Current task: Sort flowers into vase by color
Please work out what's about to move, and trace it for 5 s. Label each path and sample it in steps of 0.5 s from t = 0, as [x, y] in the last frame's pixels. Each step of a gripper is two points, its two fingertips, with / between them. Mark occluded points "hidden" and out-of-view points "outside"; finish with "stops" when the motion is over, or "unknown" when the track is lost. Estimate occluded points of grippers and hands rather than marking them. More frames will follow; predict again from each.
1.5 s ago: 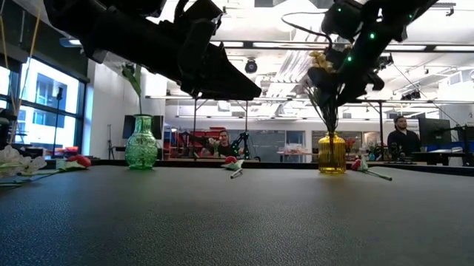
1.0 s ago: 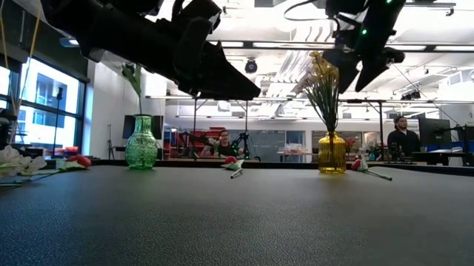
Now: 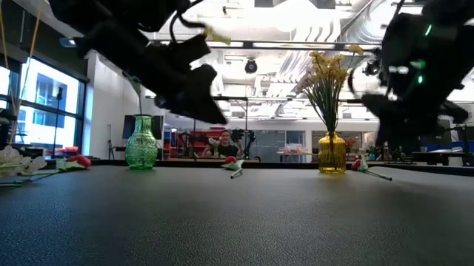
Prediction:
red tulip: [368, 169] [376, 169] [383, 170] [393, 170] [397, 143] [354, 80] [320, 32] [309, 16] [307, 17] [305, 17] [270, 11]
left gripper: [227, 121]/[224, 124] [232, 119]/[229, 123] [238, 117]/[235, 121] [242, 115]/[239, 120] [241, 102]/[238, 107] [233, 40]/[233, 45] [229, 2]/[230, 8] outside outside outside outside
right gripper: [377, 146]/[392, 151] [374, 156]/[385, 160] [372, 165]/[379, 168] [383, 173]/[388, 175] [395, 144]/[401, 146] [351, 79]/[355, 83] [324, 40]/[328, 46] outside outside outside [279, 0]/[281, 7]

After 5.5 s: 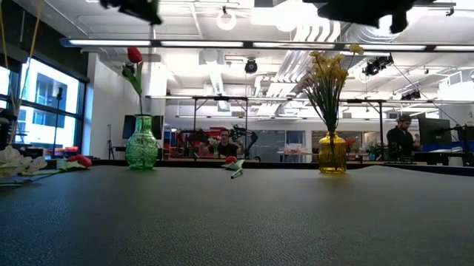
red tulip: [153, 7] [141, 31] [145, 46] [147, 49] [140, 44] [141, 59] [146, 91] [147, 98] stops
left gripper: [161, 21]/[154, 24] [148, 35]/[142, 37] [152, 43]/[146, 45] [153, 47]/[147, 48] [146, 39]/[141, 42] [148, 54]/[142, 56] [141, 51]/[132, 53] [130, 42]/[121, 47] [77, 88]/[65, 92] [65, 119]/[51, 121] [70, 146]/[51, 143]
right gripper: [300, 0]/[302, 1] [264, 21]/[273, 38] [265, 20]/[273, 38] [265, 20]/[273, 38] [265, 20]/[273, 38] [265, 20]/[273, 38] [265, 20]/[273, 38] [264, 45]/[272, 60] [270, 77]/[277, 86] [275, 89]/[281, 96] [277, 89]/[283, 98]

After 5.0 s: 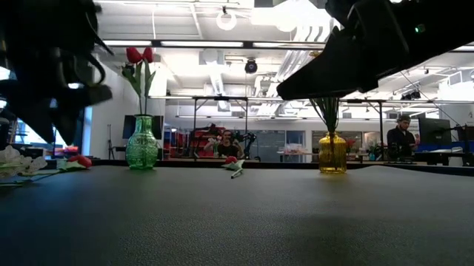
red tulip: [61, 168] [61, 168] [64, 168] [82, 151] [111, 101] [148, 30] [154, 45] [156, 60] [158, 83] [159, 100] [159, 102]
white flower bunch: [9, 169] [9, 169] [12, 169] [6, 155] [4, 155] [4, 163] stops
left gripper: [70, 146]/[51, 143] [64, 161]/[41, 155] [72, 172]/[50, 167] [93, 152]/[83, 151] [121, 96]/[116, 98] [154, 16]/[151, 21] [158, 32]/[155, 38] [162, 46]/[158, 54] [165, 53]/[158, 61] [164, 51]/[154, 56] [160, 41]/[152, 42]
right gripper: [277, 89]/[283, 98] [277, 89]/[282, 97] [278, 83]/[282, 95] [276, 78]/[281, 91] [272, 66]/[277, 80] [267, 49]/[272, 65] [264, 40]/[272, 59] [263, 35]/[271, 55] [263, 35]/[271, 54] [264, 38]/[271, 57] [267, 52]/[274, 68]

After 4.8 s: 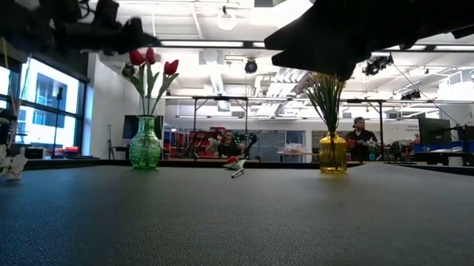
white flower bunch: [4, 165] [4, 165] [4, 165] [4, 165] [4, 165] [4, 165] [7, 164] [39, 168] [70, 172] [99, 171] [121, 168]
left gripper: [160, 41]/[152, 42] outside outside outside outside outside outside outside [58, 172]/[0, 170] [91, 164]/[56, 159] [143, 146]/[115, 148]
right gripper: [264, 44]/[272, 61] [272, 64]/[277, 79] [280, 85]/[283, 97] [287, 106]/[289, 115] [276, 114]/[281, 120] [286, 117]/[286, 130] [287, 117]/[287, 129] [287, 114]/[287, 125] [286, 110]/[286, 121] [284, 108]/[284, 119] [283, 106]/[284, 115]

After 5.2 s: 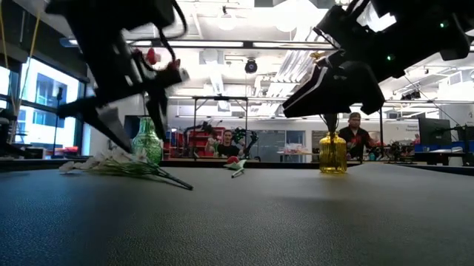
white flower bunch: [122, 167] [122, 167] [138, 155] [181, 118] [221, 69] [232, 30] [231, 23] [231, 23] [231, 24] [268, 28] [316, 38]
left gripper: [164, 143]/[131, 153] [163, 169]/[128, 174] [162, 152]/[147, 154] [197, 110]/[191, 115] [233, 55]/[230, 61] [242, 3]/[239, 10] [239, 0]/[235, 2] [239, 1]/[236, 6] [239, 3]/[237, 12] [226, 33]/[225, 44] [216, 56]/[217, 68]
right gripper: [283, 106]/[284, 115] [284, 106]/[286, 117] [294, 112]/[298, 123] [314, 115]/[325, 123] [327, 95]/[339, 100] [289, 53]/[296, 69] [258, 5]/[264, 27] [243, 12]/[247, 29] [229, 24]/[231, 34] [257, 38]/[259, 45] [302, 40]/[305, 47]

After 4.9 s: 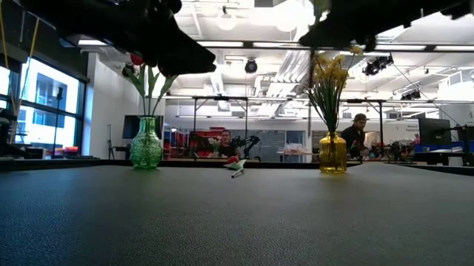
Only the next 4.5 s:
white flower bunch: [314, 35] [325, 50] [331, 64] [332, 78] [333, 85] [336, 89] [338, 91] [340, 91] stops
left gripper: [215, 56]/[216, 68] [222, 54]/[224, 68] [227, 52]/[229, 68] [227, 52]/[229, 67] [228, 52]/[229, 67] [228, 52]/[229, 67] [228, 66]/[225, 81] [232, 90]/[224, 102] [249, 133]/[235, 136] [255, 146]/[238, 149]
right gripper: [299, 40]/[302, 45] [311, 39]/[315, 55] [318, 44]/[323, 66] [319, 58]/[325, 80] [317, 60]/[326, 87] [323, 44]/[327, 86] [341, 66]/[347, 92] [356, 94]/[364, 102] [347, 103]/[350, 115] [337, 124]/[343, 137]

